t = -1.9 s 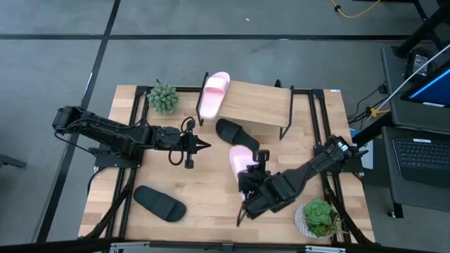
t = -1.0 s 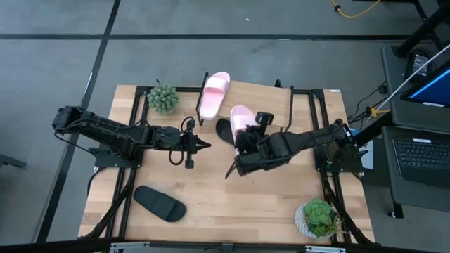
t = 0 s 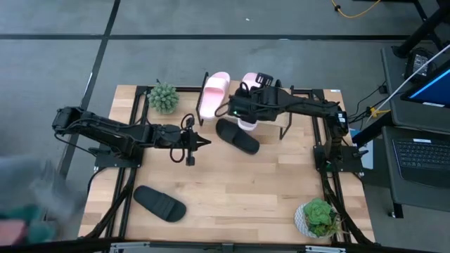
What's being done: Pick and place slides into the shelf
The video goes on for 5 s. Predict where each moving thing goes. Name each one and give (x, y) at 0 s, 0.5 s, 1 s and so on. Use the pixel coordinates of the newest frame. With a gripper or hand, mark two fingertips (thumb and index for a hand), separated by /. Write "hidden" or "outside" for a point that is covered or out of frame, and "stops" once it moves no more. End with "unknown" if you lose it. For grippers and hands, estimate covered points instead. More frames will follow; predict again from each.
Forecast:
pink slide: (250, 101) (242, 92) (242, 90) (240, 93) (238, 95) (237, 97) stops
human hand: (17, 222)/(25, 226) (62, 101)/(66, 109) (88, 14)/(92, 19) (86, 1)/(91, 4) outside outside outside outside outside outside outside
robot's right gripper: (253, 91)/(254, 91) (248, 79)/(248, 79) (247, 79)/(247, 78) (243, 83)/(244, 82) (242, 85)/(242, 84) (240, 89)/(240, 88) (238, 87)/(238, 87) (238, 88)/(238, 87) (237, 89)/(237, 88) (235, 91)/(236, 90) (234, 93)/(236, 89)

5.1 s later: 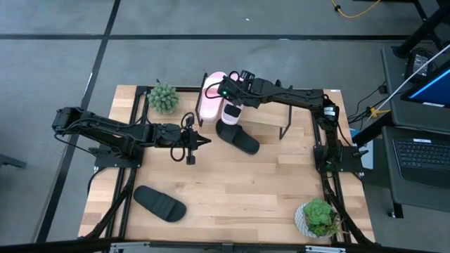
robot's left gripper: (212, 141)/(212, 141) (212, 141)/(212, 141) (212, 141)/(212, 141) (211, 144)/(211, 144) (211, 149)/(211, 149) (211, 153)/(211, 153) (211, 152)/(211, 152) (215, 154)/(215, 154) (237, 164)/(237, 164) (241, 161)/(241, 161) (239, 147)/(239, 147)
robot's right gripper: (234, 94)/(236, 88) (232, 90)/(236, 82) (234, 92)/(234, 91) (240, 116)/(240, 116) (235, 144)/(235, 144) (240, 157)/(240, 157) (258, 156)/(258, 156) (266, 161)/(266, 161) (277, 165)/(277, 165) (281, 171)/(280, 171) (280, 168)/(280, 168)

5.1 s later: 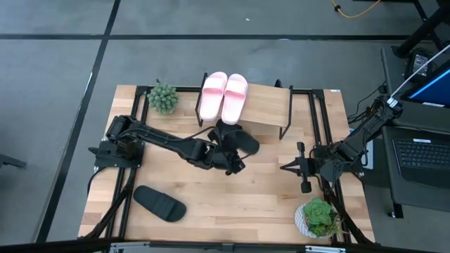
robot's left gripper: (238, 144)/(238, 144) (238, 147)/(238, 147) (238, 146)/(240, 149) (237, 139)/(241, 144) (235, 139)/(239, 143) (234, 136)/(239, 141) (228, 136)/(232, 140) (222, 138)/(224, 140) (230, 136)/(232, 138) stops

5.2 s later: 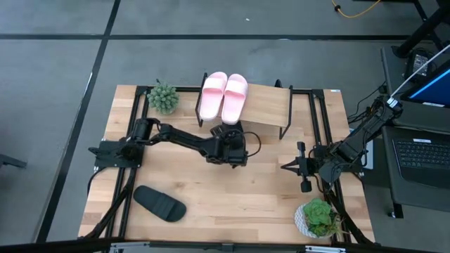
robot's left gripper: (231, 138)/(231, 138) (232, 137)/(233, 138) (231, 128)/(234, 134) (230, 126)/(234, 132) (230, 126)/(233, 131) (233, 135)/(233, 135) (234, 140)/(234, 140) (234, 142)/(234, 142) (233, 135)/(234, 138) (225, 131)/(227, 137) (229, 131)/(232, 137)

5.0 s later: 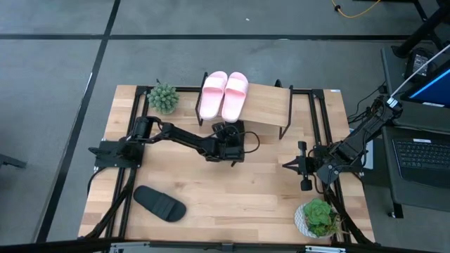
black slide: (235, 138) (235, 138) (236, 142) (240, 151) (246, 155) (250, 160) (257, 155) (261, 133) (262, 121) (261, 111) (260, 102)
robot's left gripper: (229, 131)/(232, 137) (230, 127)/(233, 133) (234, 130)/(235, 131) (237, 140)/(237, 140) (246, 147)/(246, 147) (250, 150)/(250, 150) (256, 144)/(256, 144) (262, 121)/(262, 121) (257, 105)/(257, 106) (260, 100)/(260, 100) (256, 90)/(256, 90)

